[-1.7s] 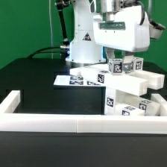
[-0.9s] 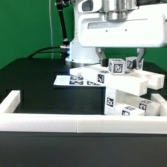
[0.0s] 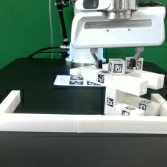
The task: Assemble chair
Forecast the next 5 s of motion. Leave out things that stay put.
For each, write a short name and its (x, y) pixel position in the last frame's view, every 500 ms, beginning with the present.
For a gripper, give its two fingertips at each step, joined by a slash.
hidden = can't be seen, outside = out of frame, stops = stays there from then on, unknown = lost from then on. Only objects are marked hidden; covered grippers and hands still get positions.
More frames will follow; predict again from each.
gripper: (102, 68)/(130, 67) (110, 67)/(122, 67) (110, 67)/(123, 67) (111, 67)/(121, 68) (115, 67)/(121, 69) (116, 67)/(120, 69) (109, 66)/(128, 70) (104, 67)/(130, 69) (102, 68)/(132, 68) (108, 68)/(125, 67) (110, 68)/(123, 68)

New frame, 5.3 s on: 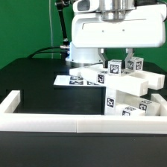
gripper: (110, 68)/(122, 68) (111, 68)/(121, 68) (113, 67)/(119, 69) (115, 67)/(116, 69) (117, 67)/(115, 69) (116, 67)/(118, 70) (111, 67)/(125, 69) (107, 67)/(130, 68) (103, 67)/(132, 67) (106, 68)/(130, 67) (111, 67)/(123, 67)

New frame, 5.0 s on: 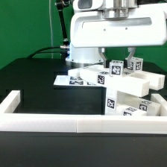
gripper: (111, 67)/(123, 67) (111, 67)/(122, 67) (112, 67)/(120, 68) (114, 67)/(118, 68) (117, 67)/(116, 68) (115, 66)/(120, 69) (109, 67)/(128, 68) (106, 68)/(132, 68) (104, 68)/(134, 68) (112, 68)/(125, 68) (112, 68)/(124, 68)

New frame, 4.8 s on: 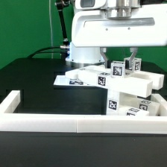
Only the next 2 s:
gripper: (112, 68)/(125, 68) (112, 68)/(123, 68) (111, 67)/(121, 68) (111, 67)/(119, 68) (109, 66)/(127, 69)

